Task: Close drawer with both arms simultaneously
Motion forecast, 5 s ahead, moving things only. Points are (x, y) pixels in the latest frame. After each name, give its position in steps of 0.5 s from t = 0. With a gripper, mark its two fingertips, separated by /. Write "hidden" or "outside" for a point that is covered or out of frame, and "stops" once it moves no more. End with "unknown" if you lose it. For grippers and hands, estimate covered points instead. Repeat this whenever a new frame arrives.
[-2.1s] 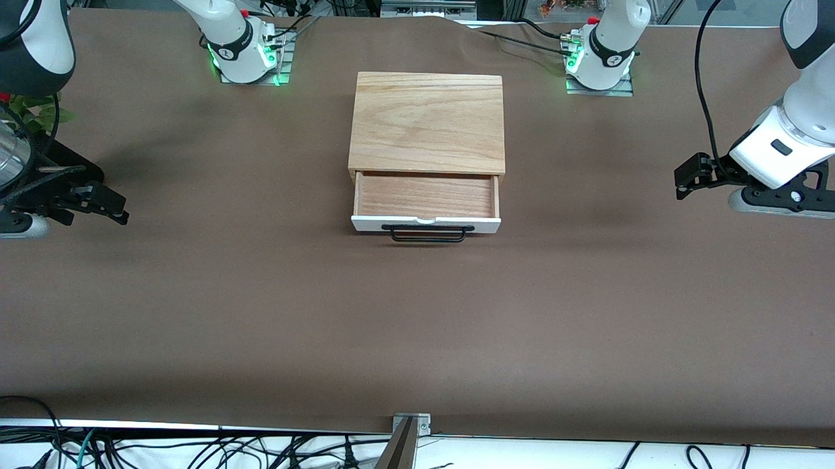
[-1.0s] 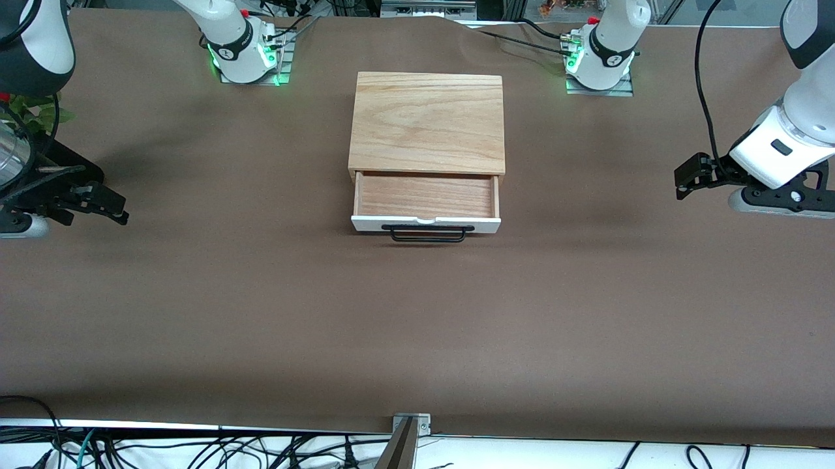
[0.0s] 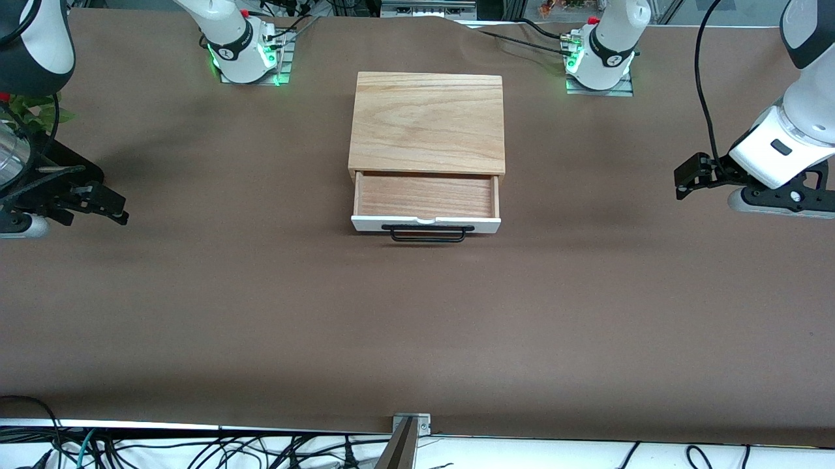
robot's left gripper: (679, 195)/(734, 199) (679, 195)/(734, 199) (677, 194)/(733, 199) (665, 194)/(720, 200) (623, 202)/(670, 211) (545, 221)/(586, 235) (489, 225)/(525, 239) (466, 236)/(500, 248) (461, 232)/(494, 244) stops
robot's right gripper: (74, 221)/(124, 221) (74, 221)/(124, 221) (74, 221)/(124, 221) (87, 223)/(138, 221) (154, 251)/(202, 245) (238, 262)/(277, 253) (313, 270)/(350, 256) (349, 260)/(384, 246) (365, 255)/(398, 240) (369, 248)/(403, 233) (368, 241)/(400, 227)

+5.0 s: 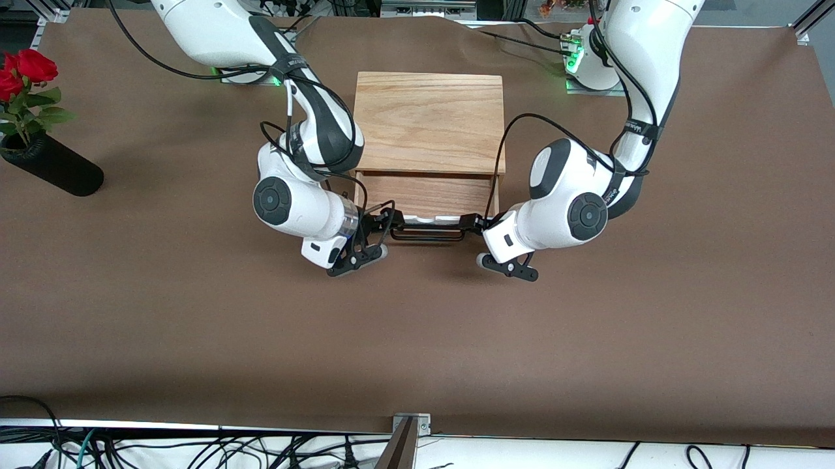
white-fronted wooden drawer: (427, 199) (427, 197) (427, 192) (427, 184) (427, 177) stops
robot's left gripper: (462, 228)/(495, 239) (461, 225)/(493, 236) (461, 214)/(494, 225) (463, 201)/(495, 213) (465, 189)/(497, 201) (466, 181)/(498, 193) (477, 194)/(511, 207) (525, 218)/(566, 232) (613, 243)/(663, 253) (661, 217)/(718, 223) (668, 170)/(724, 175)
robot's right gripper: (367, 241)/(400, 227) (368, 238)/(400, 224) (375, 228)/(406, 213) (378, 216)/(409, 201) (385, 201)/(417, 187) (382, 193)/(414, 179) (383, 194)/(415, 180) (370, 228)/(404, 212) (287, 274)/(328, 261) (182, 275)/(231, 270) (76, 241)/(130, 240)

